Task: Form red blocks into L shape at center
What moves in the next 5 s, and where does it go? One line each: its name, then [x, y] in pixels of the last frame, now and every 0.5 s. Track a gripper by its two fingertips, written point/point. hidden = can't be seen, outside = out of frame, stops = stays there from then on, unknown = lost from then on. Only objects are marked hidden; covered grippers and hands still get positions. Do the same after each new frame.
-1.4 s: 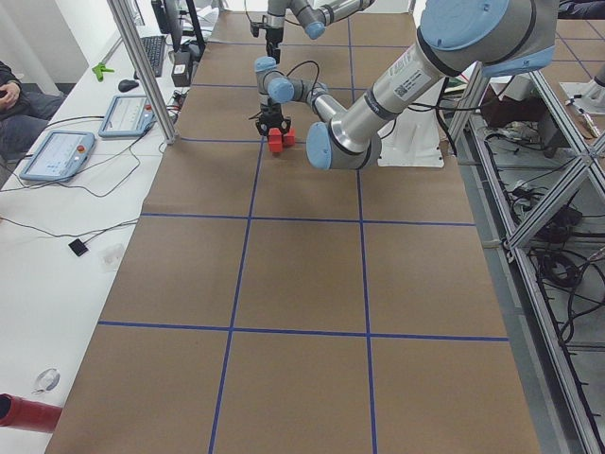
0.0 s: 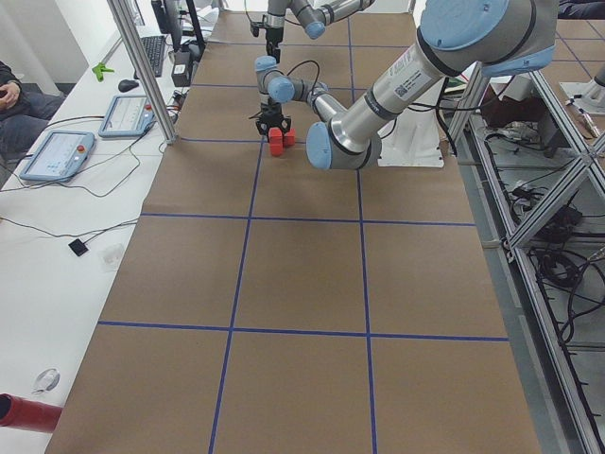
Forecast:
robot's left gripper: [283, 141]/[269, 142] [287, 140]/[267, 142] [286, 136]/[264, 139] [278, 149]/[256, 147] [251, 178]/[235, 167] [237, 214]/[230, 196] [224, 260]/[229, 235] [238, 313]/[248, 282] [250, 342]/[262, 308] [249, 326]/[257, 292] [253, 323]/[260, 289]
robot's right gripper: [274, 71]/[269, 63] [273, 72]/[269, 64] [273, 71]/[268, 63] [269, 62]/[266, 54] [266, 41]/[265, 34] [268, 21]/[267, 14] [274, 15]/[274, 7] [278, 15]/[278, 7] [285, 12]/[285, 6] [289, 10]/[290, 3] [289, 9]/[290, 3]

